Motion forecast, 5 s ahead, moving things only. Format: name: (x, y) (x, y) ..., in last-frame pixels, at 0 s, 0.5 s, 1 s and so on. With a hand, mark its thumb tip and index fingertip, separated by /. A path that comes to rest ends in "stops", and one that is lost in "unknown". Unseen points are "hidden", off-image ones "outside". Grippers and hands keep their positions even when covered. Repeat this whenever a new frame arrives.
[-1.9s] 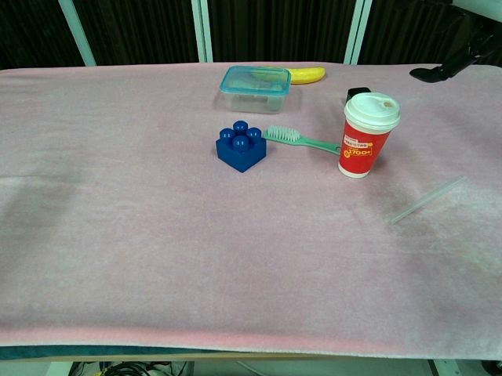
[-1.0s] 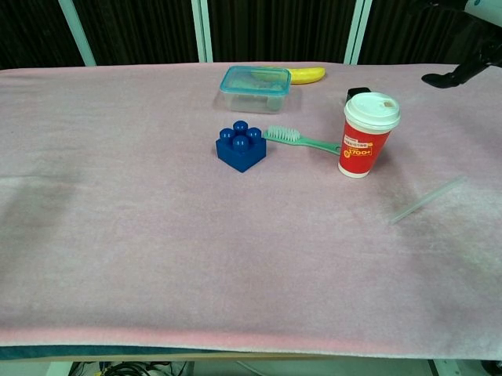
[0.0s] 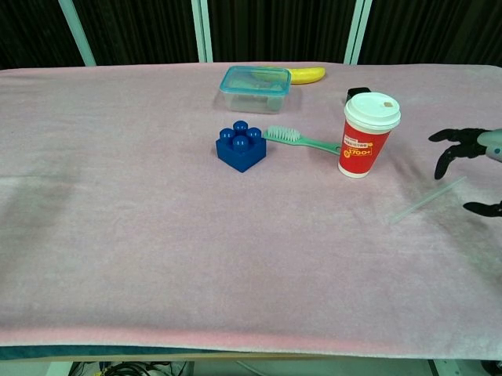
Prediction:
clear plastic straw: (428, 201) (428, 201) (428, 201) (428, 201) (432, 205) (435, 208) (435, 208) (435, 206) (437, 207) (443, 201) (478, 158)
right robot hand: (464, 206)/(437, 179) (435, 216)/(416, 196) (415, 212)/(403, 197) (413, 218)/(404, 207) (411, 219)/(405, 209) (408, 219)/(405, 210) (407, 219)/(404, 210) (407, 217)/(401, 208) (406, 217)/(404, 209) (406, 208)/(406, 200) (431, 158)/(433, 150)

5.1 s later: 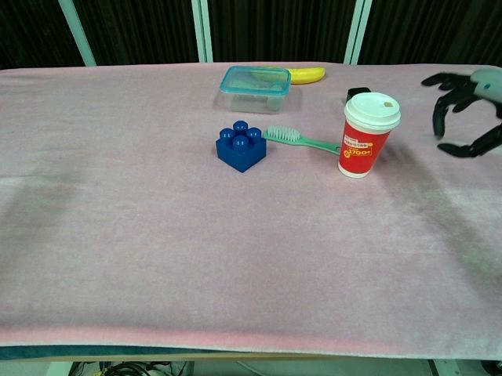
clear plastic straw: (486, 148) (489, 40) (459, 2) (423, 2) (418, 8) (412, 22) (409, 30) (410, 35) (409, 38) (407, 42) (404, 48)
right robot hand: (438, 146)/(439, 138) (478, 63)/(482, 47) outside outside (428, 0)/(431, 0) (420, 0)/(424, 0) (417, 0)/(420, 0) (420, 0)/(424, 0) (419, 0)/(422, 0) stops

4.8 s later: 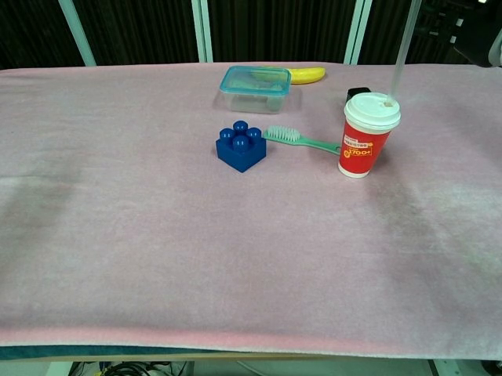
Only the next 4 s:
clear plastic straw: (405, 45) (403, 52) (401, 60) (402, 74) (395, 93) (389, 106) (388, 107) (387, 109) (386, 111)
right robot hand: (416, 0)/(420, 0) (415, 0)/(419, 0) (413, 1)/(418, 0) (413, 19)/(418, 14) (404, 56)/(409, 51) (398, 76)/(403, 71) (398, 86)/(398, 76) (403, 94)/(402, 80) (429, 89)/(431, 79)

